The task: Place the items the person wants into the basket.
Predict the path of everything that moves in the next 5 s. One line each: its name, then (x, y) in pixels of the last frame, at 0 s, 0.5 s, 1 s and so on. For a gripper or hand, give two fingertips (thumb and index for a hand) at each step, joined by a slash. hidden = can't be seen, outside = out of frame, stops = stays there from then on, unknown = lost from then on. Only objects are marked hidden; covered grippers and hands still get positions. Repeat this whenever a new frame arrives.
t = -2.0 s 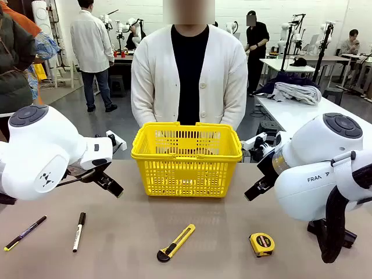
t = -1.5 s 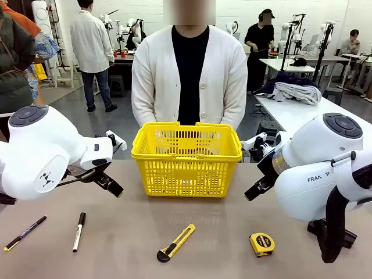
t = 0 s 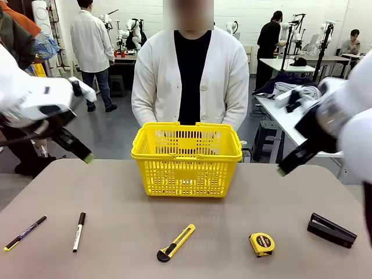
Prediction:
hand on the left: outside outside outside outside outside outside outside (82, 175)/(52, 191) (72, 184)/(41, 203) (76, 184)/(44, 203) (76, 183)/(45, 201)
robot's left gripper: (92, 161)/(72, 146) (75, 153)/(54, 136) (64, 141)/(55, 132) (3, 131)/(11, 132) outside outside outside outside outside outside outside
robot's right gripper: (303, 158)/(279, 173) (337, 151)/(309, 169) (346, 150)/(330, 160) (369, 156)/(368, 155) outside outside stops

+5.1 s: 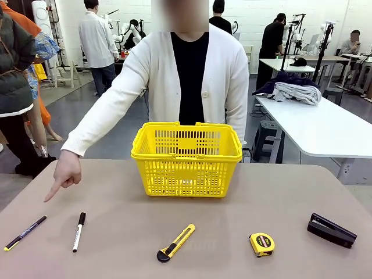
dark pen with yellow end: (26, 233) (26, 233) (26, 233) (26, 233) (26, 233) (26, 233) (26, 233) (26, 233) (25, 233) (19, 220) (9, 197)
robot's left gripper: outside (11, 179)/outside (36, 207)/(26, 194) (36, 213)/(26, 200) (37, 223)/(27, 210) (39, 226)/(28, 213) (40, 229)/(33, 219) (41, 228)/(35, 220) (38, 226)/(37, 224) (37, 226)/(36, 225) (16, 167)/(15, 165)

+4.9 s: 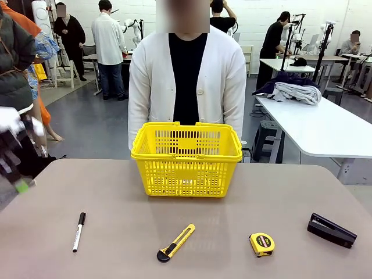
dark pen with yellow end: (9, 197) hidden (5, 103) (66, 108) (144, 113) (164, 133) (164, 136) (164, 139) (166, 143) (167, 148) (169, 159)
robot's left gripper: (23, 188)/(22, 186) (4, 114)/(3, 113) (16, 104)/(15, 102) (105, 80)/(104, 78) (164, 103)/(164, 101) (179, 139)/(180, 137) (177, 140)/(178, 138) (178, 141)/(179, 139) (178, 141)/(179, 140) (179, 152)/(180, 151) (179, 163)/(180, 162)

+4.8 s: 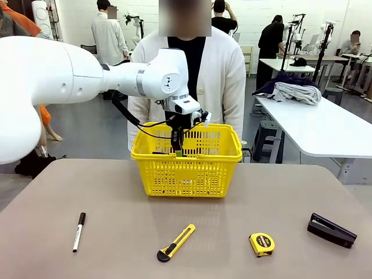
dark pen with yellow end: (168, 155) (170, 166) (172, 167) (172, 177) (173, 181) stops
robot's left gripper: (180, 158)/(180, 157) (182, 169)/(182, 168) (184, 171)/(185, 166) (185, 172)/(185, 164) (185, 170)/(186, 159) (179, 151)/(180, 139) (145, 141)/(146, 125) (101, 154)/(102, 137) (95, 161)/(97, 146) (94, 160)/(96, 146) (70, 144)/(78, 130)

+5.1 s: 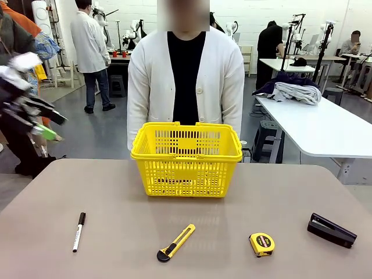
hand on the left: outside outside outside outside outside (171, 105)/(166, 115) (175, 138)/(172, 158) (178, 173)/(174, 200) (180, 177)/(175, 205) stops
robot's left gripper: (51, 136)/(62, 123) (2, 130)/(17, 118) outside/(10, 119) outside/(9, 121) outside/(9, 121) outside/(9, 121) outside/(9, 121) outside/(9, 121) outside/(9, 121) outside/(13, 120) (54, 139)/(59, 126)

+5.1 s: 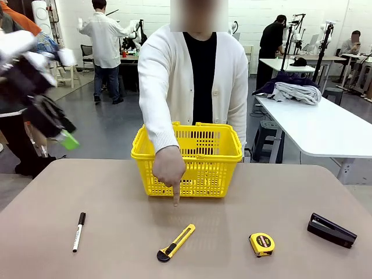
hand on the left: (180, 177)/(176, 206) (182, 177)/(178, 205) (183, 174)/(179, 202) (177, 125)/(173, 144) outside outside outside outside outside outside outside
robot's left gripper: (69, 145)/(71, 131) (129, 175)/(121, 158) (150, 193)/(140, 173) (156, 194)/(144, 176) (156, 194)/(144, 176) (173, 215)/(157, 193) (186, 222)/(169, 200) (193, 237)/(176, 215) (195, 240)/(178, 220) (192, 249)/(175, 229) (190, 248)/(174, 229)

